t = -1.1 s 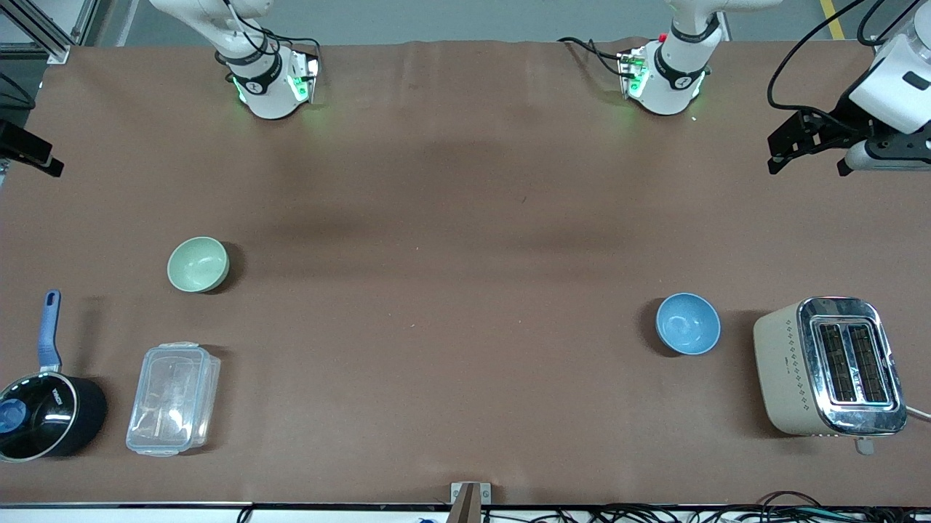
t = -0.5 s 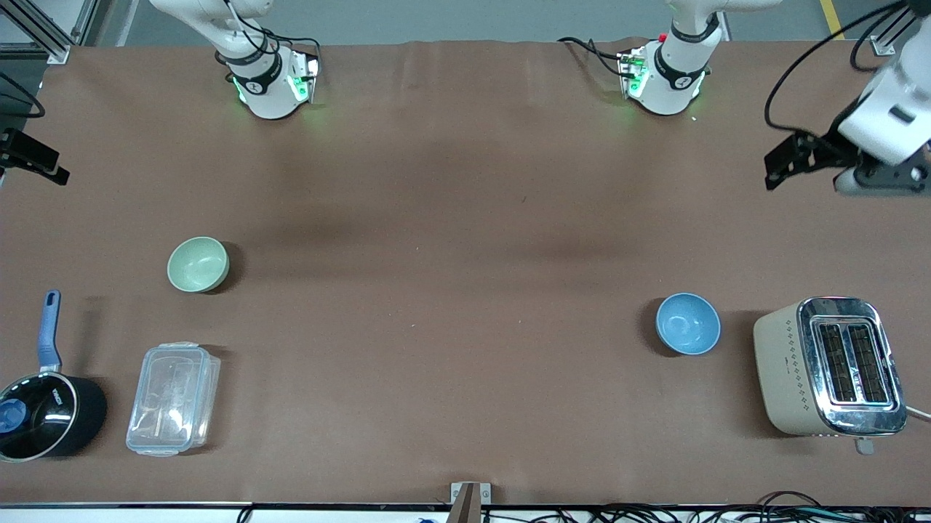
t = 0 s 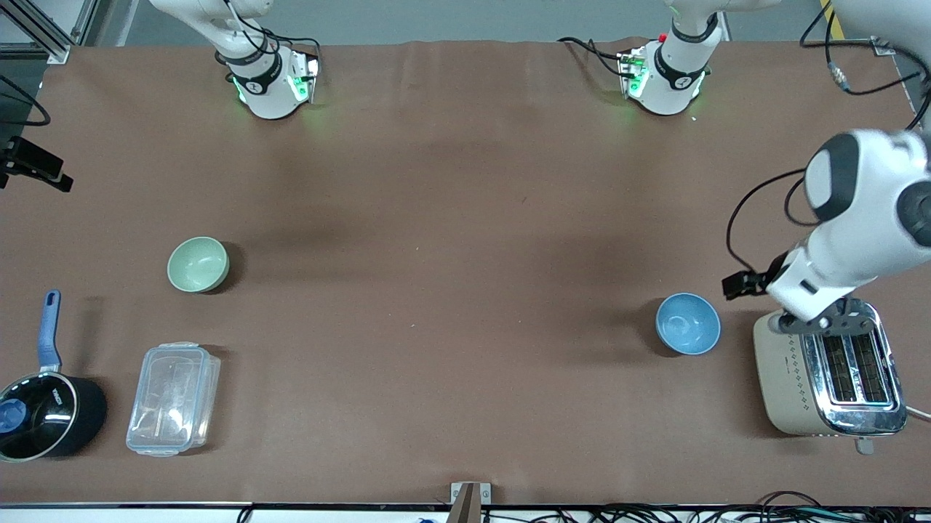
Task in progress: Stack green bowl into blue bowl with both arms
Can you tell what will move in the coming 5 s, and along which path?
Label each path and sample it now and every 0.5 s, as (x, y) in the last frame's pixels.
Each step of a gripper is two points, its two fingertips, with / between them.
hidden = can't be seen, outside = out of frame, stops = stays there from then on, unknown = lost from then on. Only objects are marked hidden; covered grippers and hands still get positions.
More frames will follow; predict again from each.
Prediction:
blue bowl: (688, 324) (688, 324) (687, 324) (671, 323) (604, 323) (526, 294) (449, 265) (427, 260) stops
green bowl: (198, 264) (198, 264) (198, 264) (198, 264) (198, 264) (198, 264) (198, 264) (182, 266) (155, 255) (196, 252) (292, 265)
robot's left gripper: (728, 297)/(779, 297) (706, 322)/(748, 322) (701, 321)/(722, 321) (706, 326)/(708, 326) (623, 324)/(625, 324) (513, 276)/(515, 276) (463, 254)/(465, 253) (446, 254)/(451, 253) (482, 304)/(516, 292) (666, 309)/(720, 300) (755, 240)/(821, 239)
robot's right gripper: (9, 183)/(69, 187) (16, 186)/(73, 190) (46, 207)/(92, 211) (98, 231)/(134, 233) (124, 250)/(157, 253) (153, 257)/(182, 261) (173, 261)/(188, 262) (175, 264)/(176, 264) (118, 256)/(120, 256) (162, 252)/(164, 252) (270, 267)/(272, 268)

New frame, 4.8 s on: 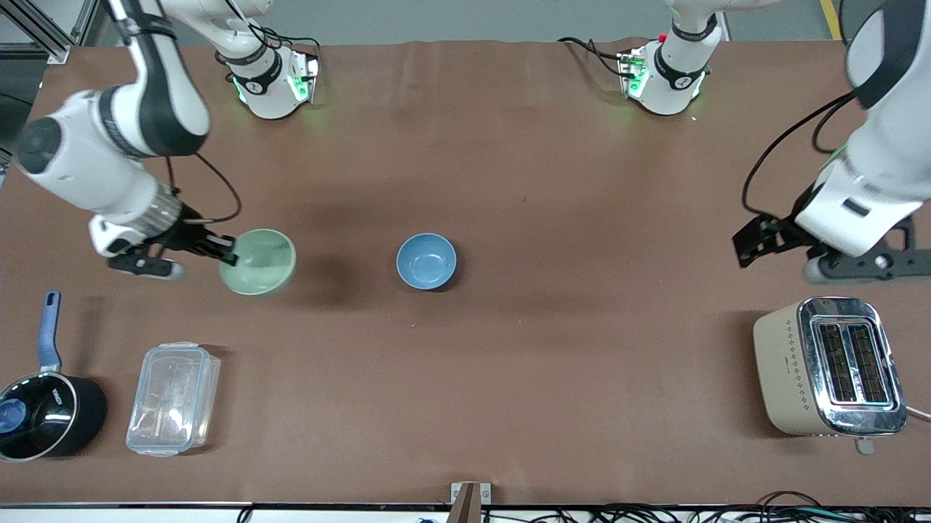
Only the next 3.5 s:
green bowl: (258, 261) (359, 272) (411, 258) (421, 257) stops
robot's left gripper: (743, 263)/(806, 260) (769, 200)/(833, 200) (759, 182)/(821, 182) (750, 187)/(812, 188) (748, 192)/(809, 194) (770, 185)/(831, 190) stops
robot's right gripper: (232, 261)/(234, 261) (339, 272)/(340, 272) (388, 254)/(389, 255) (399, 250)/(401, 251) (399, 253)/(405, 254) (385, 251)/(413, 257) (291, 243)/(334, 254) (157, 242)/(210, 250)

